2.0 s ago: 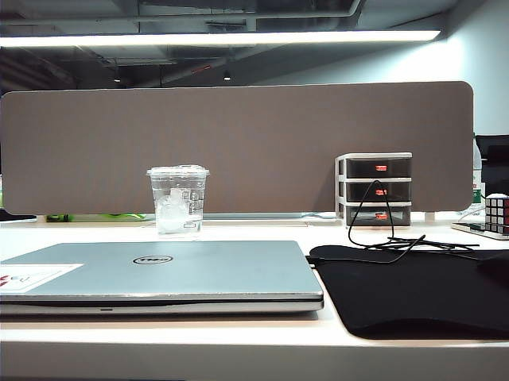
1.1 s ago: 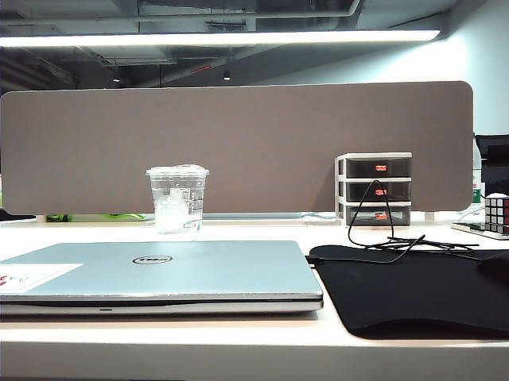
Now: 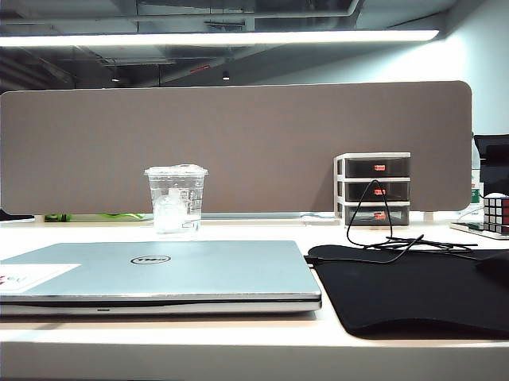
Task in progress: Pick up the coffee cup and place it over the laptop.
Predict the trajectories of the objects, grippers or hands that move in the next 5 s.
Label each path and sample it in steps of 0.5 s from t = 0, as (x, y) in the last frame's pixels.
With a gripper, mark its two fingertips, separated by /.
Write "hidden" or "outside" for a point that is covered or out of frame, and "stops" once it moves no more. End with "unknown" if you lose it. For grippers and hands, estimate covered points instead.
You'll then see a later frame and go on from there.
robot's left gripper: outside outside outside/(18, 17) (33, 111)/(63, 97) (63, 140)/(91, 132) (78, 131)/(114, 126) (111, 170)/(136, 165) (132, 192)/(151, 189) (160, 198)/(175, 198) (179, 197)/(194, 197) (182, 198)/(188, 198)

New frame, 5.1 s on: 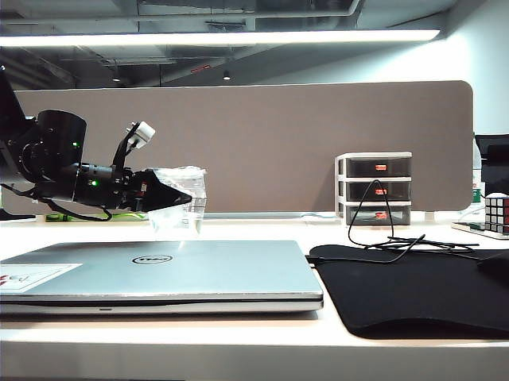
clear plastic lidded coffee cup: (177, 200) (174, 186) (167, 168) (188, 184) (184, 200) stops
robot's left gripper: (182, 198)/(190, 198) (183, 177)/(191, 174) (168, 152)/(174, 148) (193, 169)/(198, 162) (183, 201)/(188, 193) (142, 196)/(151, 187) (95, 157)/(105, 151) (33, 120)/(34, 120) outside outside outside

